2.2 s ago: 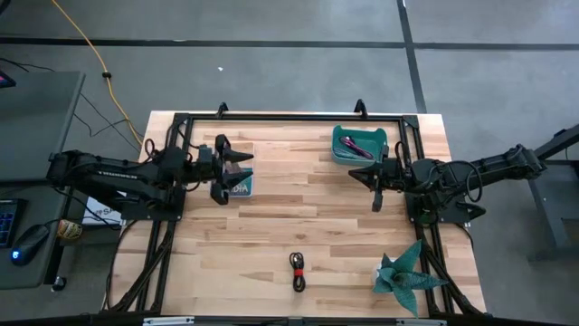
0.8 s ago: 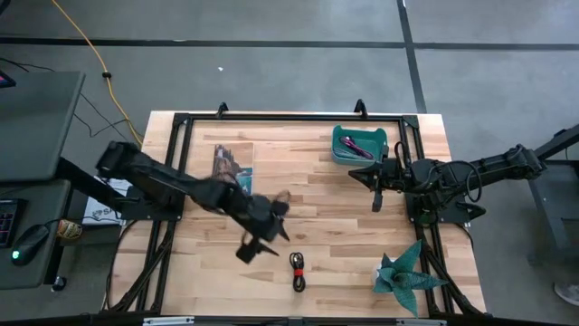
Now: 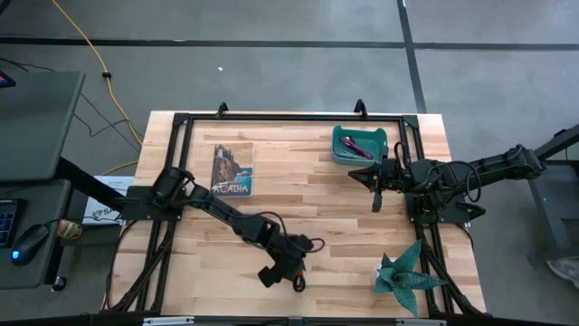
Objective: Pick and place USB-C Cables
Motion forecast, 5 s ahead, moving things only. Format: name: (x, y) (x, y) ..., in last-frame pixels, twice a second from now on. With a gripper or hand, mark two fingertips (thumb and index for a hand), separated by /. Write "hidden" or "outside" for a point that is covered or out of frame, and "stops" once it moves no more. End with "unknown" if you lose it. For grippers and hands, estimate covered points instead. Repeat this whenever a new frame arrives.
coiled black cable with red strap: (298, 272) (298, 272) (299, 273) (299, 273) (300, 274) (300, 274) (297, 259) (285, 223) (267, 184) (257, 161) (258, 162)
robot's left gripper: (304, 270)/(294, 279) (303, 270)/(292, 278) (305, 272)/(294, 279) (305, 272)/(294, 279) (304, 272)/(294, 279) (301, 272)/(300, 272) (292, 267)/(291, 267) (287, 217)/(286, 218) (262, 166)/(262, 167) stops

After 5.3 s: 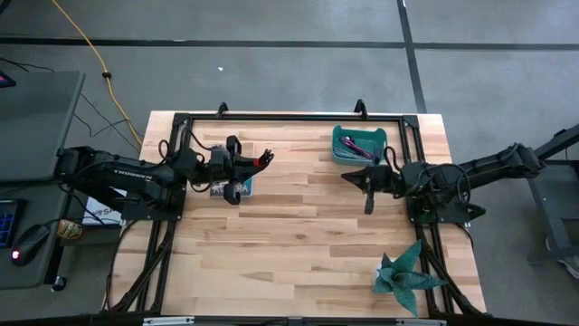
coiled black cable with red strap: (259, 162) (259, 162) (259, 162) (267, 163) (295, 168) (308, 171) (312, 172) (318, 170) (334, 169) (352, 172) (360, 157)
robot's left gripper: (264, 164)/(264, 165) (264, 164)/(264, 165) (264, 164)/(264, 165) (270, 165)/(270, 166) (300, 171)/(300, 172) (315, 176)/(315, 177) (317, 177)/(317, 178) (316, 172)/(316, 179) (291, 159)/(291, 173) (263, 156)/(263, 170) (263, 156)/(263, 170)
robot's right gripper: (342, 176)/(342, 176) (341, 176)/(341, 176) (340, 180)/(343, 167) (330, 182)/(332, 165) (310, 175)/(314, 157) (310, 176)/(313, 158) (311, 173)/(312, 162) (311, 170)/(312, 167) (340, 168)/(341, 166) (358, 168)/(358, 166) (351, 159)/(352, 157)

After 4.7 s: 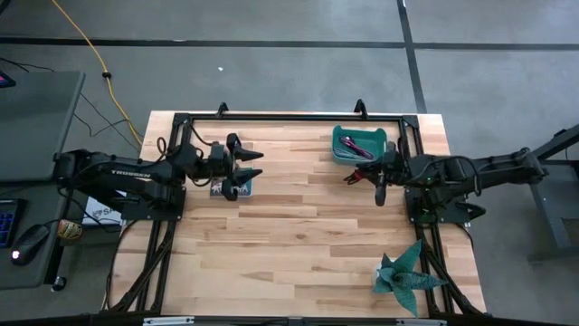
coiled black cable with red strap: (360, 174) (360, 142) (356, 146) (364, 151) stops
robot's right gripper: (356, 170)/(356, 167) (349, 138)/(350, 136) (357, 131)/(358, 129) (361, 143)/(362, 141) (359, 148)/(361, 147) (357, 149)/(360, 145) (355, 152)/(363, 143) (363, 150)/(371, 139) (346, 152)/(352, 139) (342, 164)/(344, 148) (342, 164)/(343, 148)

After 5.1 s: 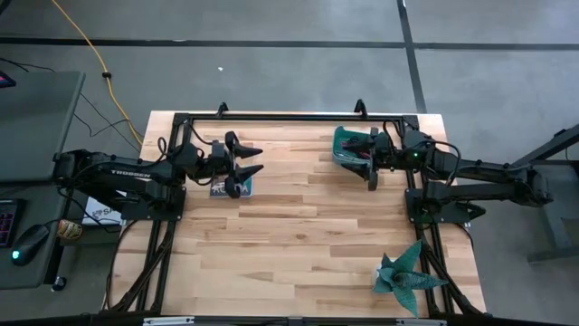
robot's left gripper: (263, 152)/(264, 165) (263, 154)/(264, 168) (263, 154)/(264, 168) (263, 154)/(264, 168) (263, 154)/(264, 168) (262, 159)/(262, 160) (257, 163)/(257, 163) (232, 168)/(232, 168) (232, 186)/(232, 186) (229, 195)/(229, 195) (227, 193)/(227, 193)
robot's right gripper: (342, 164)/(343, 149) (342, 167)/(342, 151) (342, 162)/(342, 156) (342, 160)/(342, 160) stops

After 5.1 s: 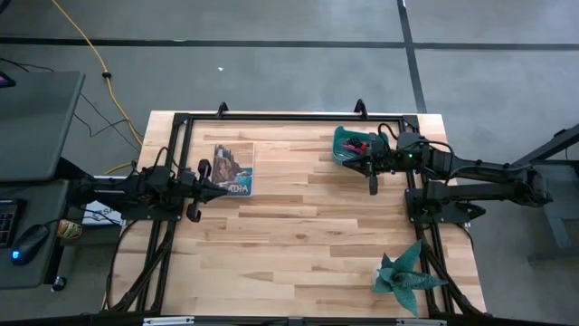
robot's right gripper: (343, 164)/(343, 164) (343, 164)/(343, 164) (344, 163)/(344, 163) (361, 175)/(361, 175) (373, 183)/(373, 183) (370, 185)/(370, 185) (368, 189)/(368, 189) (366, 195)/(366, 195) stops

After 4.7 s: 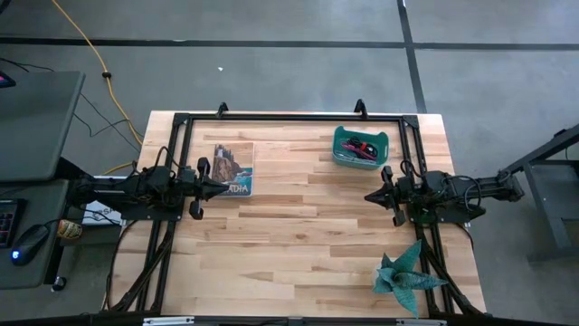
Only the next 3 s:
human hand: outside outside outside outside outside (2, 289)/(7, 269) (9, 245)/(27, 228)
robot's left gripper: (229, 189)/(229, 189) (229, 189)/(229, 189) (229, 189)/(229, 189) (225, 203)/(225, 203) stops

